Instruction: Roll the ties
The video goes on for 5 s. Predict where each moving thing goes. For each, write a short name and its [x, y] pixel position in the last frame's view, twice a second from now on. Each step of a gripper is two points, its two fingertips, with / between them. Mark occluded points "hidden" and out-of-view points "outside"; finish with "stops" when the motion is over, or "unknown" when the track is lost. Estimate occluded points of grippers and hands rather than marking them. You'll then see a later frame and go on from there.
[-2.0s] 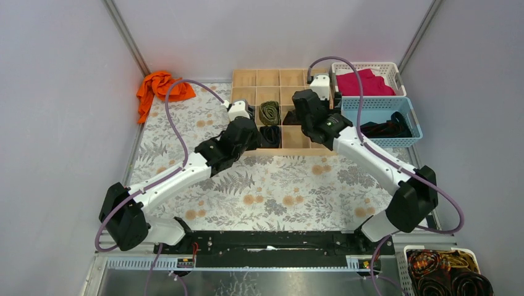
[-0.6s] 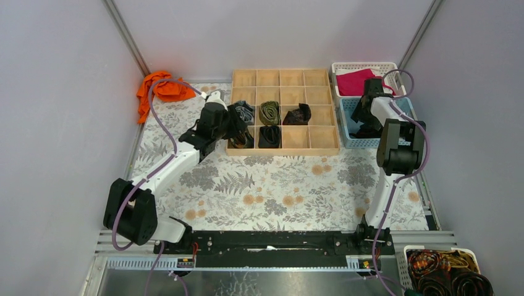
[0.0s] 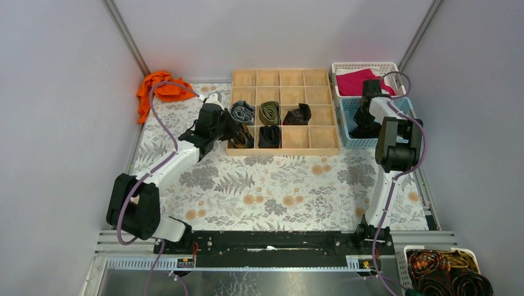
red and navy striped tie: [372, 129] [371, 122] [348, 122] [342, 134] [342, 156] [338, 165] [333, 173] [331, 173] [329, 173] [335, 169] [331, 178]
robot's left gripper: [237, 127]/[238, 126] [238, 127]/[238, 127] [237, 130]/[237, 130] [243, 132]/[243, 132] [254, 143]/[254, 143] [261, 168]/[265, 169] [283, 174]/[298, 181] [293, 173]/[306, 183] [300, 170]/[313, 183] [313, 177]/[322, 186] [306, 217]/[306, 217]
robot's right gripper: [360, 125]/[360, 125] [360, 104]/[360, 104] [334, 110]/[334, 110] [341, 108]/[341, 108] [346, 116]/[346, 116] [335, 145]/[335, 145] [335, 149]/[335, 149] [331, 146]/[331, 146] [329, 144]/[329, 144] [335, 139]/[335, 139] [332, 134]/[332, 134]

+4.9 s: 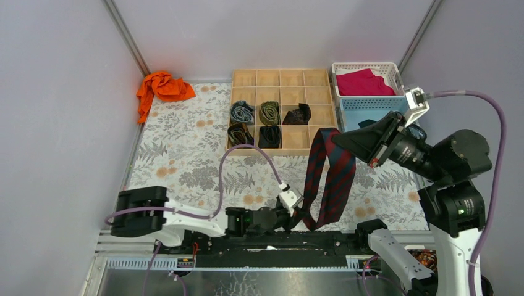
red and navy striped tie: [332, 176] [323, 193] [321, 211] [309, 199] [305, 192] [306, 193] [309, 193] [308, 193] [306, 193] [298, 193] [300, 193]
robot's left gripper: [308, 212]/[308, 212] [299, 274]/[299, 274] [295, 287]/[295, 287] [261, 232]/[261, 232] [244, 228]/[245, 229] [253, 228]/[262, 232] [282, 209]/[282, 209] [291, 216]/[291, 216] [273, 215]/[273, 215] [239, 214]/[239, 214] [239, 213]/[239, 213]
robot's right gripper: [333, 134]/[333, 134] [330, 136]/[330, 136] [326, 154]/[326, 154] [317, 158]/[317, 158] [312, 152]/[312, 152] [313, 153]/[315, 154] [325, 142]/[330, 143] [326, 154]/[327, 154] [316, 182]/[318, 182] [302, 204]/[305, 204] [307, 203]/[314, 202]

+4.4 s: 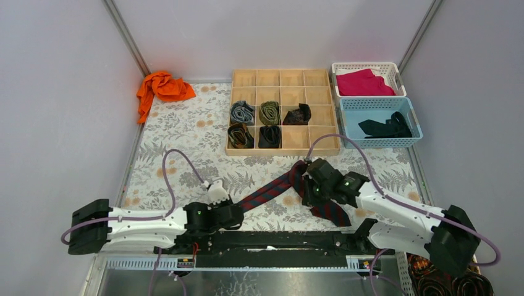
red and navy striped tie: [298, 193] [300, 193] [302, 193] [300, 190] [296, 187] [292, 184] [297, 180] [303, 175] [318, 180] [316, 186] [308, 185]
robot's left gripper: [241, 214]/[241, 214] [238, 213]/[238, 213] [268, 209]/[268, 209] [258, 203]/[258, 203] [251, 201]/[251, 201] [253, 202]/[253, 202] [260, 193]/[260, 193] [265, 188]/[265, 188] [265, 187]/[265, 187] [260, 191]/[260, 191] [227, 166]/[227, 166]
robot's right gripper: [303, 202]/[305, 202] [307, 204]/[313, 203] [312, 201]/[323, 199] [315, 206]/[330, 204] [318, 204]/[318, 204] [316, 187]/[316, 187] [320, 186]/[320, 186] [337, 163]/[337, 163] [349, 159]/[363, 164] [315, 167]/[329, 166] [263, 197]/[275, 188]

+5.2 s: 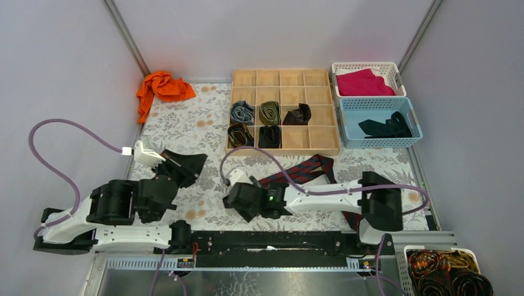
red and navy striped tie: [307, 185] [305, 182] [303, 180] [294, 185] [305, 167] [373, 142] [371, 160] [344, 180] [279, 181] stops
robot's left gripper: [205, 155]/[206, 155] [193, 159]/[193, 159] [188, 161]/[189, 161] [203, 153]/[203, 153] [226, 146]/[227, 145] [237, 145]/[240, 144] [239, 141]/[242, 140] [211, 145]/[213, 144] [191, 148]/[193, 148] [230, 156]/[237, 155] [249, 164]/[252, 164]
robot's right gripper: [245, 210]/[257, 197] [223, 209]/[235, 197] [233, 197]/[235, 195] [262, 145]/[262, 144] [334, 111]/[334, 111] [434, 78]/[434, 78] [480, 47]/[480, 47] [253, 119]/[253, 119] [227, 167]/[246, 152] [308, 153]/[323, 154] [314, 174]/[318, 174]

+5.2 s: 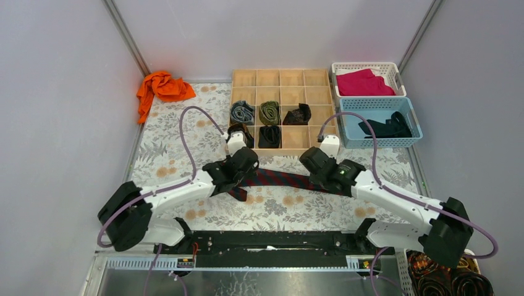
red and navy striped tie: [281, 181] [278, 181] [264, 184] [261, 184] [259, 185] [259, 185] [259, 185] [261, 185] [267, 184] stops
robot's left gripper: [251, 166]/[253, 166] [251, 166]/[251, 166] [227, 173]/[227, 173] [221, 179]/[221, 179] stops
robot's right gripper: [315, 173]/[318, 173] [318, 168]/[318, 168] [315, 170]/[320, 170] [308, 180]/[314, 180] [308, 179]/[313, 180] [304, 177]/[311, 178] [305, 177]/[313, 178] [304, 175]/[309, 175] [312, 173]/[312, 173] [342, 169]/[342, 169] [333, 168]/[344, 170]

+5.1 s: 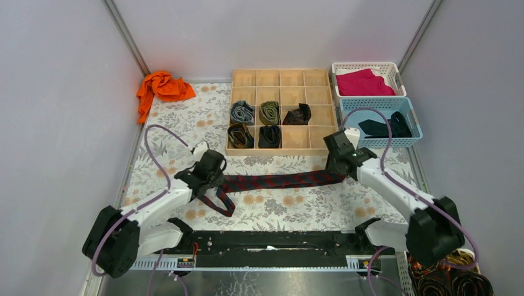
red and navy striped tie: [270, 182] [258, 184] [250, 185] [250, 185] [250, 185] [260, 186] [287, 188] [309, 187] [328, 184] [337, 182] [335, 183]
robot's left gripper: [222, 175]/[222, 175] [195, 141]/[196, 140] [195, 154]/[196, 153] [193, 154]/[193, 153] [193, 154]/[193, 153] [194, 155]/[194, 155] [198, 156]/[198, 155] [202, 158]/[202, 157] [185, 143]/[186, 142] [177, 144]/[178, 143] [177, 145]/[178, 144]
robot's right gripper: [332, 166]/[342, 169] [287, 183]/[295, 180] [258, 180]/[258, 180] [234, 181]/[234, 181] [235, 180]/[235, 180] [236, 180]/[236, 180] [283, 181]/[283, 181] [287, 183]/[292, 180] [255, 219]/[260, 212] [249, 226]/[252, 222] [231, 207]/[231, 205]

